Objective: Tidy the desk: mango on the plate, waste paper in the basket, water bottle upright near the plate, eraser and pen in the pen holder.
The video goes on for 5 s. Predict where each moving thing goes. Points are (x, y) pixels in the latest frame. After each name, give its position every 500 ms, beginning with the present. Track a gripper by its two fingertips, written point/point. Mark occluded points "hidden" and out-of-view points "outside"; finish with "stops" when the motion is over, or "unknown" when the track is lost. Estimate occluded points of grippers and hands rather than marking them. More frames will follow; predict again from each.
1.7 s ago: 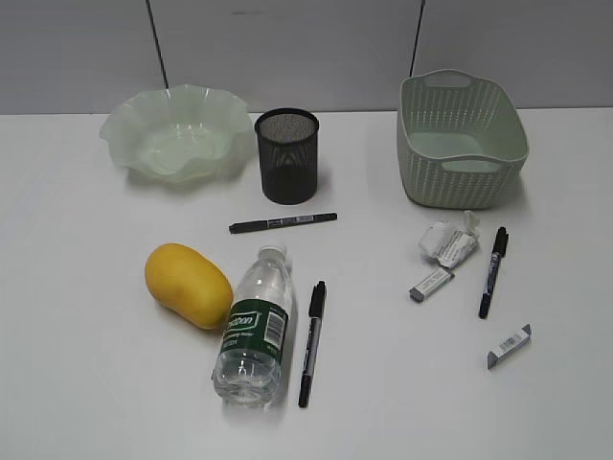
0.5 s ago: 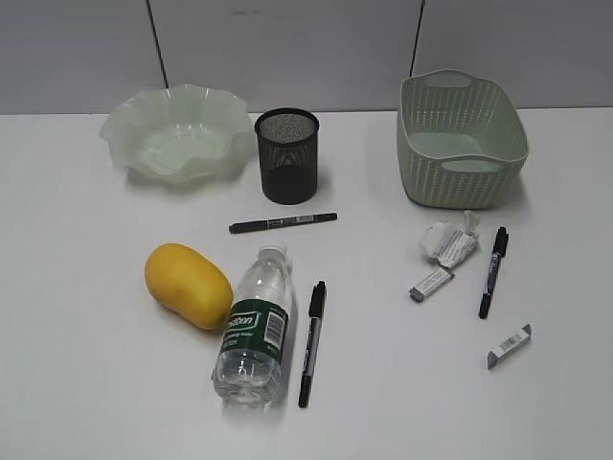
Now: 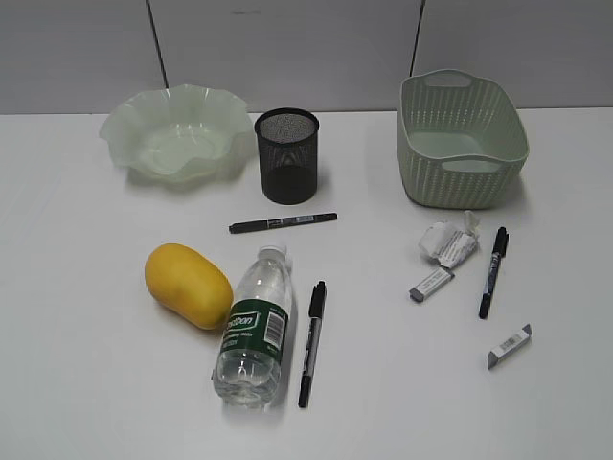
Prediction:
yellow mango: (189, 286) (189, 286) (189, 286) (189, 286) (189, 286) (189, 286) (189, 286) (187, 286) (173, 287) (163, 291) (125, 248)
robot's left gripper: outside outside outside outside (63, 102)/(64, 158) (199, 176)/(181, 222) (201, 234)/(179, 276) (217, 249)/(195, 290) (212, 271)/(189, 314) (206, 281)/(186, 322) (154, 244)/(146, 286)

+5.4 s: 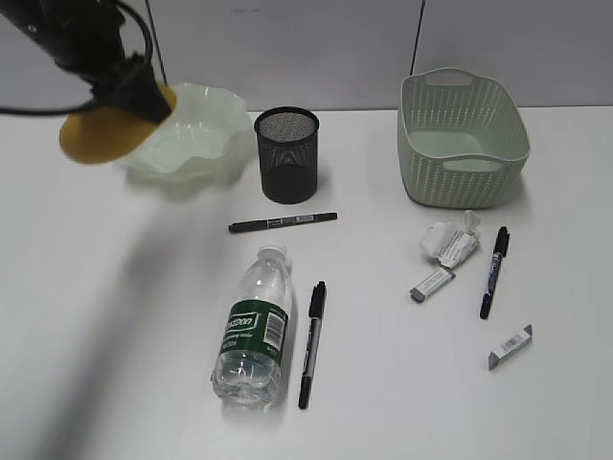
yellow mango: (117, 124) (108, 3) (145, 64) (182, 124) (187, 127) stops
robot's left gripper: (130, 81)/(159, 106) outside (134, 47)/(174, 51) (144, 48)/(189, 56) outside (90, 68)/(110, 68) outside outside outside stops
robot's right gripper: outside outside outside outside outside outside outside outside outside (517, 200)/(581, 195) (462, 199)/(523, 198)

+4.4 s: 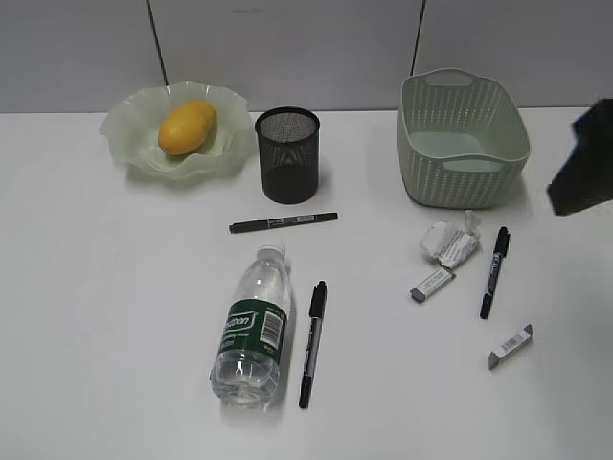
robot's right gripper: (568, 196)/outside (472, 197)/(534, 197) (446, 215)/(502, 213) (404, 238)/(450, 232) (397, 230)/(450, 221) (408, 244)/(462, 231) (404, 233)/(456, 223) (403, 233)/(454, 226) (417, 247)/(465, 239) (436, 238)/(437, 238) (456, 98)/(458, 98)

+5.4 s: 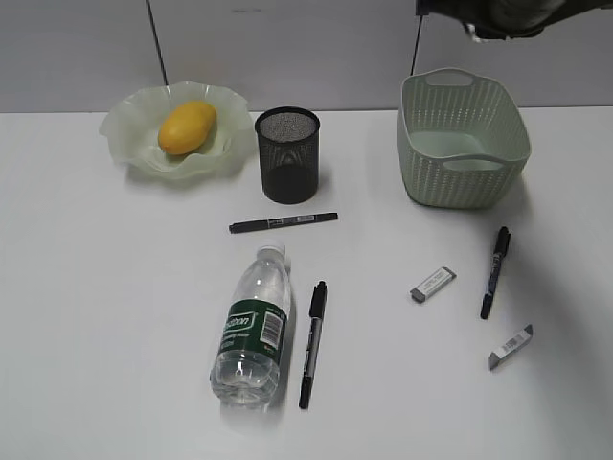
crumpled white paper: (479, 25) (460, 103) (466, 164) stops
robot's left gripper: outside outside outside outside outside outside outside outside outside outside (171, 231)/(211, 237)
robot's right gripper: (497, 25)/(498, 25) (475, 107)/(476, 107) (451, 117)/(501, 113) (440, 79)/(489, 63) (583, 47)/outside outside outside stops

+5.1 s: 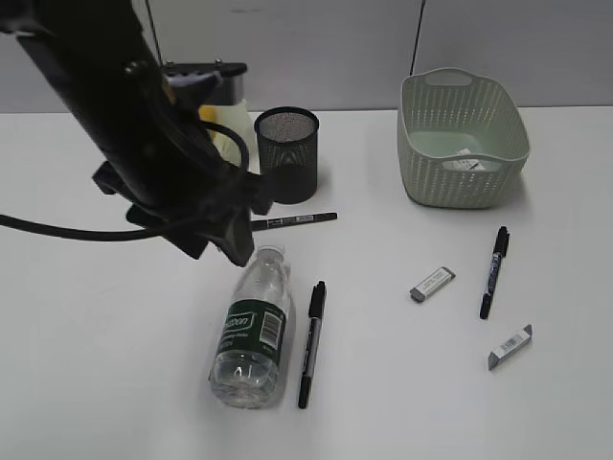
clear water bottle with green label: (254, 328) (254, 328) (254, 328) (254, 328) (256, 328) (255, 330) (243, 263) (110, 103) (32, 71) (47, 87) (78, 168)
robot's left gripper: (203, 247)/(242, 254) (223, 267)/(284, 278) (221, 282)/(277, 295) (231, 300)/(284, 313) (239, 302)/(288, 313) (243, 305)/(284, 314) (232, 246)/(275, 255) (92, 70)/(141, 73) outside/(6, 23) (19, 74)/(62, 84) (55, 170)/(92, 174)

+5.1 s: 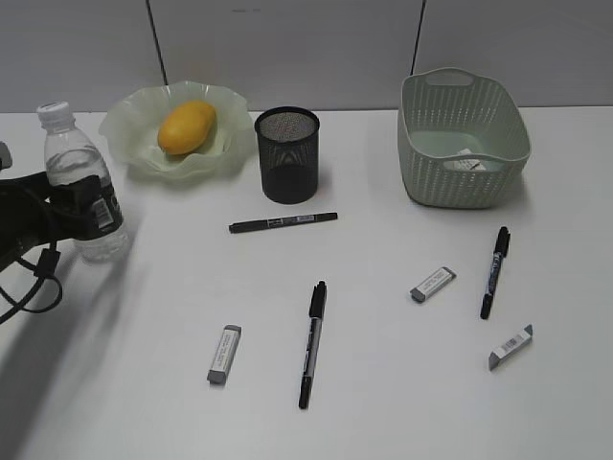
clear water bottle with green label: (83, 183) (89, 183) (95, 183) stops
robot's left gripper: (59, 181)/(96, 184) (66, 182)/(101, 186) (77, 198)/(124, 206) (21, 190)/(76, 200) outside outside outside stops
robot's right gripper: outside outside outside outside outside outside outside outside outside outside (584, 182)/outside

